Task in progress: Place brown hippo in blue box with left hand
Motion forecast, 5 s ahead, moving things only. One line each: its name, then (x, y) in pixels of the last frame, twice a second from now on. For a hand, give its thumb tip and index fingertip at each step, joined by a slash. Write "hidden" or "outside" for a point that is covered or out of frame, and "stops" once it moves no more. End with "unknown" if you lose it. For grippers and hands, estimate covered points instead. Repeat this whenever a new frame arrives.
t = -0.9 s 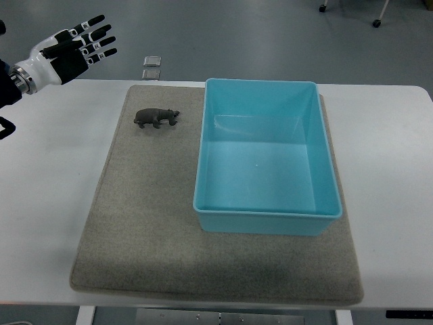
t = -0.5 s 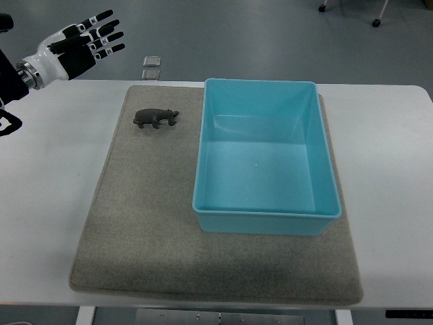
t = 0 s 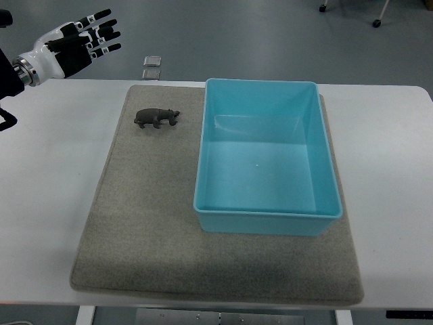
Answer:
brown toy hippo: (156, 118) (156, 118) (156, 118) (156, 118) (156, 118) (156, 118) (156, 118) (157, 118) (158, 120) (159, 116) (157, 91)
black and white robot hand: (112, 30)/(110, 11) (134, 81)/(141, 49) (148, 117)/(162, 75) (148, 127)/(166, 84) (148, 130)/(167, 89) (148, 131)/(168, 96) (149, 129)/(165, 106) (150, 128)/(164, 112) (151, 127)/(164, 114) (153, 123)/(165, 111) (150, 99)/(163, 84)

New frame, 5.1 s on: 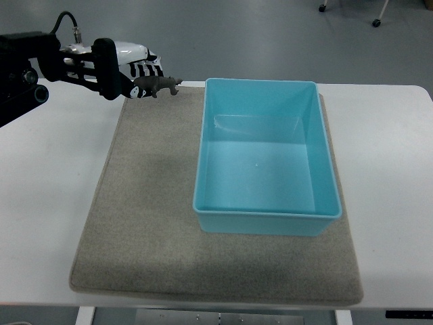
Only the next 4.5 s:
brown toy hippo: (157, 86) (197, 88) (245, 115) (256, 138) (257, 152) (258, 160) stops
black and white robot hand: (149, 93)/(163, 79) (186, 95)/(204, 80) (233, 122)/(252, 108) (233, 123)/(250, 102) (209, 82)/(220, 39) (169, 50)/(177, 10) (125, 38)/(134, 23) (111, 39)/(121, 32) (106, 48)/(114, 41) (102, 53)/(110, 47)

